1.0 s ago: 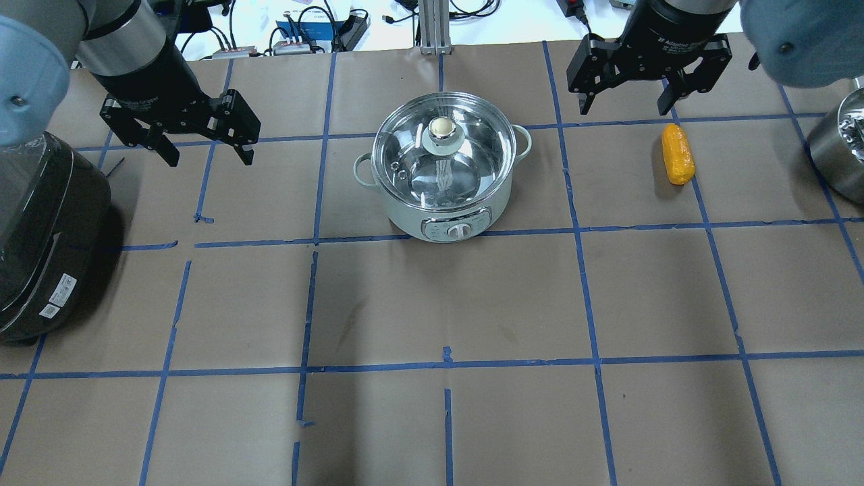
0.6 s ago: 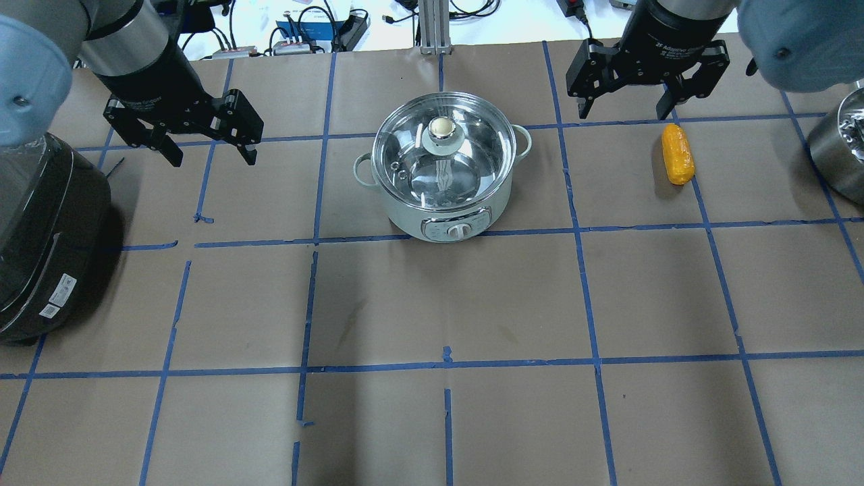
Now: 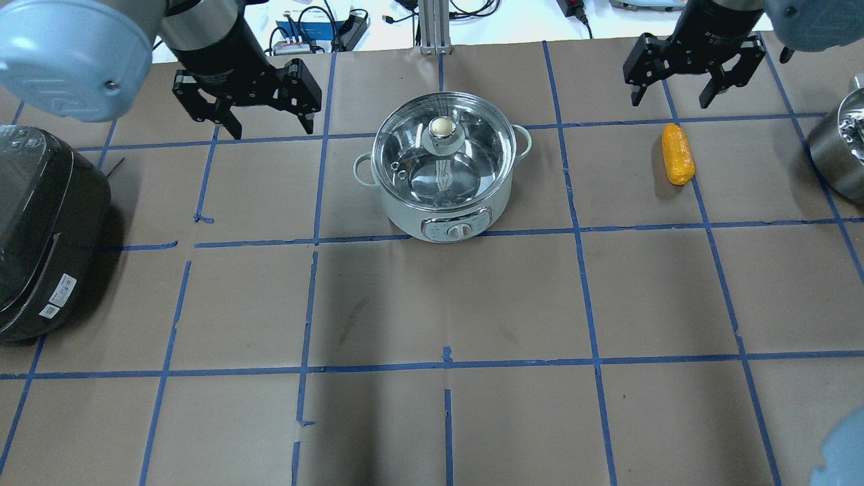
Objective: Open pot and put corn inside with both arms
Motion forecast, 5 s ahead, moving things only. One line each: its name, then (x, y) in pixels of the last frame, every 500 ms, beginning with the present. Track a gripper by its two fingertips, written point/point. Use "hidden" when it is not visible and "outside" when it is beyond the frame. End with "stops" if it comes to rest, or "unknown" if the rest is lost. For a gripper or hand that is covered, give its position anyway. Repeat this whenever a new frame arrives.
glass pot lid: (444, 149) (444, 149) (444, 149) (446, 149) (444, 142) (420, 119) (284, 97) (239, 124) (239, 149) (253, 174) (258, 184)
yellow corn cob: (678, 154) (678, 154) (678, 154) (680, 140) (653, 122) (562, 125) (461, 140) (446, 166) (440, 174) stops
robot's left gripper: (245, 135)/(310, 130) (367, 108)/(425, 100) (414, 123)/(467, 111) (424, 129)/(471, 117) (434, 124)/(461, 117) (399, 93)/(429, 87) (258, 70)/(286, 68) (210, 102)/(235, 102) (227, 129)/(249, 130) (243, 160)/(264, 160) (222, 153)/(262, 154)
robot's right gripper: (635, 101)/(698, 103) (654, 128)/(701, 128) (657, 150)/(697, 151) (669, 150)/(687, 150) (643, 114)/(664, 113) (540, 121)/(562, 119) (443, 135)/(464, 132) (429, 166)/(448, 163) (423, 172)/(458, 167) (426, 136)/(480, 129) (531, 128)/(604, 126)

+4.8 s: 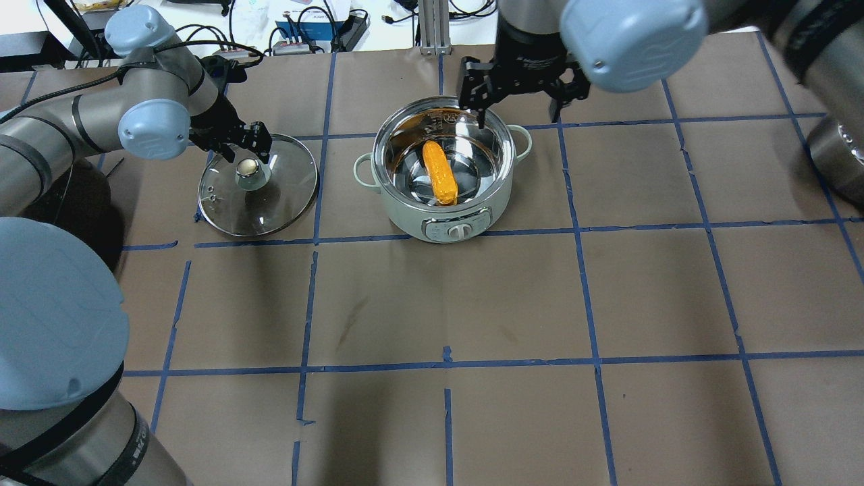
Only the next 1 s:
robot's left gripper: (236, 160)/(265, 160) (190, 146)/(242, 147) (168, 150)/(233, 153)
robot's right gripper: (485, 124)/(551, 120) (569, 145)/(645, 148) (570, 138)/(644, 142)

